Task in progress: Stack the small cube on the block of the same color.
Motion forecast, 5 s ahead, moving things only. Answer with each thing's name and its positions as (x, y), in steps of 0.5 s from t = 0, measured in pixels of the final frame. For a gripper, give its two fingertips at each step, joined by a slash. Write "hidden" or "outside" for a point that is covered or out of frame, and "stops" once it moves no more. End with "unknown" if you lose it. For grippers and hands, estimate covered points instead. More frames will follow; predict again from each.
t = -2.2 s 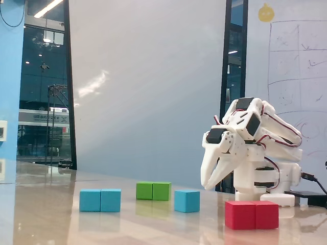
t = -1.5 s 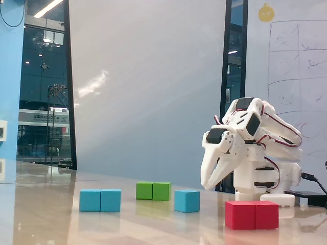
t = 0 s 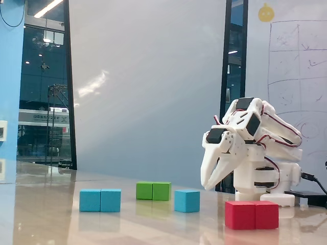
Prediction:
small blue cube: (187, 201) (187, 201) (187, 201) (187, 201) (187, 201) (187, 201) (187, 201) (185, 201) (184, 192) (184, 177) (150, 147)
gripper: (207, 188)/(207, 188) (203, 157)/(203, 157) (178, 139)/(178, 139) (187, 174)/(187, 174) (191, 183)/(168, 179) (199, 190)/(174, 189) (196, 199)/(171, 198) (194, 205)/(176, 204) (190, 205)/(176, 204) (192, 181)/(178, 181) (157, 149)/(141, 146)

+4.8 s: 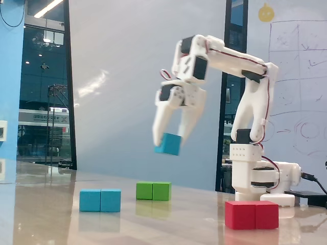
small blue cube: (168, 144) (123, 151) (114, 168) (112, 171) (110, 176) (110, 180) stops
gripper: (176, 151)/(162, 148) (131, 157)/(115, 153) (122, 173)/(106, 171) (119, 178)/(102, 176) (119, 184)/(102, 183) (118, 184)/(102, 183) (119, 185)/(82, 182) (114, 180)/(71, 176) (113, 178)/(81, 174) (143, 144)/(141, 143) (197, 154)/(197, 153)

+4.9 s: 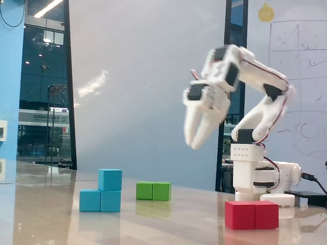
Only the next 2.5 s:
gripper: (192, 147)/(190, 146) (209, 187)/(209, 187) (210, 188)/(210, 188) (209, 188)/(209, 188) (206, 187)/(206, 187) unknown

